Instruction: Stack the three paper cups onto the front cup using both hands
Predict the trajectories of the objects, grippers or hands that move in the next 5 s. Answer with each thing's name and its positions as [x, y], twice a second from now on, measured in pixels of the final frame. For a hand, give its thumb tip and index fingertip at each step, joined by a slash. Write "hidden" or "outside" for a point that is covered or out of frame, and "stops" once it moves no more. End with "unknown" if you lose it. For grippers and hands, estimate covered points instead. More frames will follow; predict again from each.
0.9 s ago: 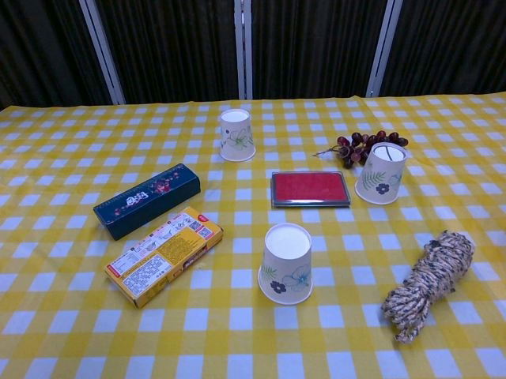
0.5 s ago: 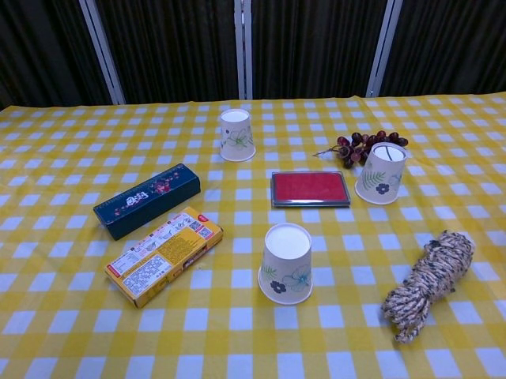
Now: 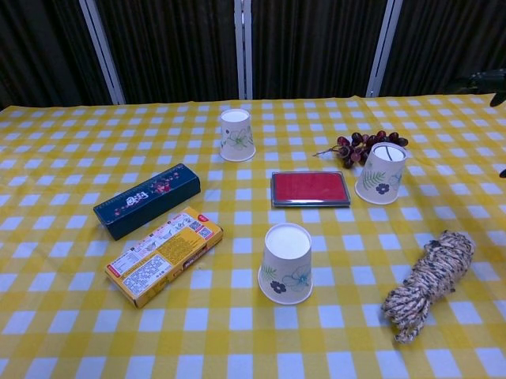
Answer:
white paper cup with black line: [382, 173] [382, 173] [382, 174] [365, 165] [311, 170] [295, 204] [291, 226] [286, 257] stops
left robot hand: outside outside outside outside outside outside outside outside outside [9, 111]/[40, 21] [143, 114]/[169, 68]
right robot hand: [500, 175]/[445, 88] [421, 178]/[385, 126] [388, 170]/[367, 150] [371, 159]/[351, 139] [325, 163]/[292, 140] [309, 201]/[270, 177] [312, 223]/[259, 184] [365, 229]/[269, 138] [458, 167]/[380, 69] outside outside

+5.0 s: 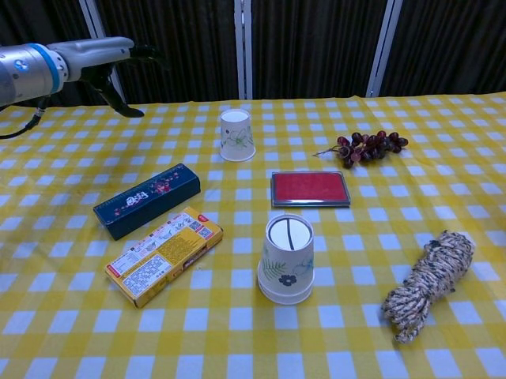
white paper cup with green flower: [236, 136] [236, 136] [234, 142] [230, 130] [229, 106] [235, 119] [269, 164] [285, 193] [285, 209] [285, 239] [287, 253]
left robot hand: [143, 114]/[169, 68] [214, 123]/[236, 82] [232, 136]/[246, 116] [234, 125]/[243, 110] [229, 101]/[241, 84] [229, 112]/[250, 94] [258, 158]/[291, 137] [274, 190]/[312, 169] [274, 209]/[313, 187] [252, 238]/[323, 194] [227, 245]/[324, 168]

